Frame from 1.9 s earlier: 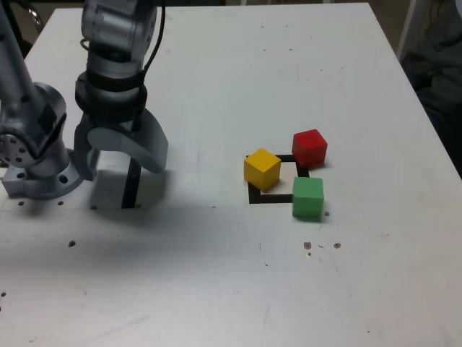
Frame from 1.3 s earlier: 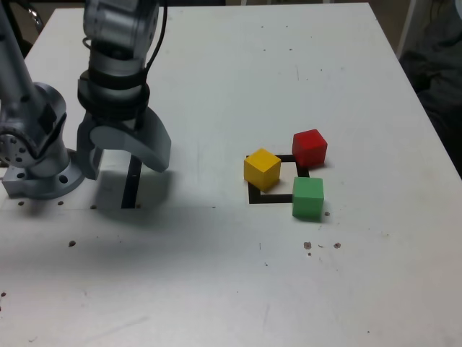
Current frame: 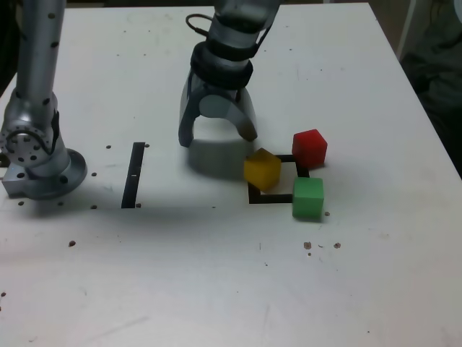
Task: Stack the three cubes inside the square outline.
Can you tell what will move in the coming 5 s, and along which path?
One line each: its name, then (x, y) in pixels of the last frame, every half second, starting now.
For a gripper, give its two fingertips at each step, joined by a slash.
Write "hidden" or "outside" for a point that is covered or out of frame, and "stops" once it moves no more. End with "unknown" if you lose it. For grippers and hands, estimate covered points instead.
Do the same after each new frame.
yellow cube: (262, 170) (266, 173) (279, 203) (281, 208) stops
red cube: (310, 148) (310, 148) (310, 148) (310, 148) (310, 148) (310, 148) (310, 148) (310, 148) (310, 148) (306, 150) (296, 154)
gripper: (241, 154)/(188, 140) (250, 169)/(195, 154) (263, 198)/(205, 179) (282, 201)/(222, 179) (286, 192)/(228, 171) (291, 173)/(235, 154) (320, 153)/(265, 137) (329, 156)/(281, 146) (303, 156)/(288, 153) (302, 158)/(290, 156) (300, 162)/(288, 159)

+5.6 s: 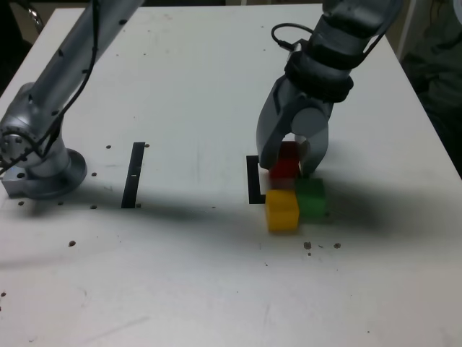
yellow cube: (282, 210) (282, 210) (282, 210) (282, 210) (282, 210) (282, 210) (282, 210) (282, 210) (282, 210) (278, 208) (273, 204)
gripper: (281, 170)/(268, 166) (279, 173)/(266, 169) (318, 183)/(263, 166) (314, 180)/(259, 163) (306, 164)/(246, 147) (312, 198)/(245, 179) (308, 221)/(243, 199) (305, 246)/(242, 222) (299, 251)/(247, 232) (272, 247)/(250, 240) (270, 245)/(250, 238)

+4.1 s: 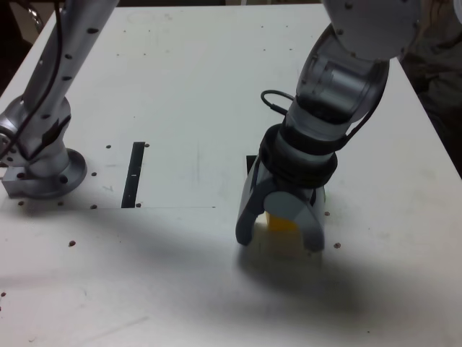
yellow cube: (282, 210) (277, 207) (272, 204) (266, 178) (272, 137) (288, 131) (289, 139) (290, 146) (290, 149) stops
gripper: (294, 253)/(249, 237) (270, 246)/(251, 239) (270, 245)/(250, 238) (259, 213)/(239, 207) (279, 168)/(258, 163) (289, 163)/(270, 159) (290, 176)/(271, 171) (294, 182)/(271, 176) (325, 192)/(264, 175) (325, 179)/(262, 163) (342, 190)/(274, 174)

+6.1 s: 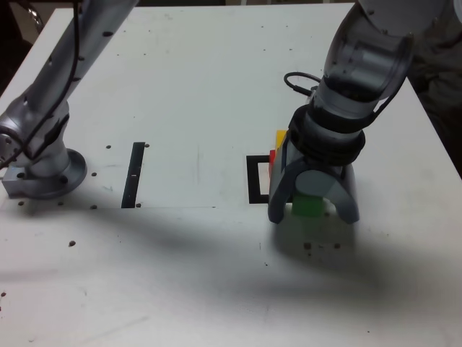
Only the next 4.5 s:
green cube: (308, 197) (308, 197) (308, 198) (301, 177) (292, 143) (292, 119) (294, 123) (297, 127) stops
gripper: (327, 229)/(279, 216) (298, 224)/(285, 221) (298, 224)/(285, 221) (294, 224)/(280, 221) (291, 172)/(275, 170) (289, 145)/(274, 142) (289, 150)/(275, 147) (340, 160)/(273, 144) (337, 152)/(269, 138) (285, 117)/(217, 104)

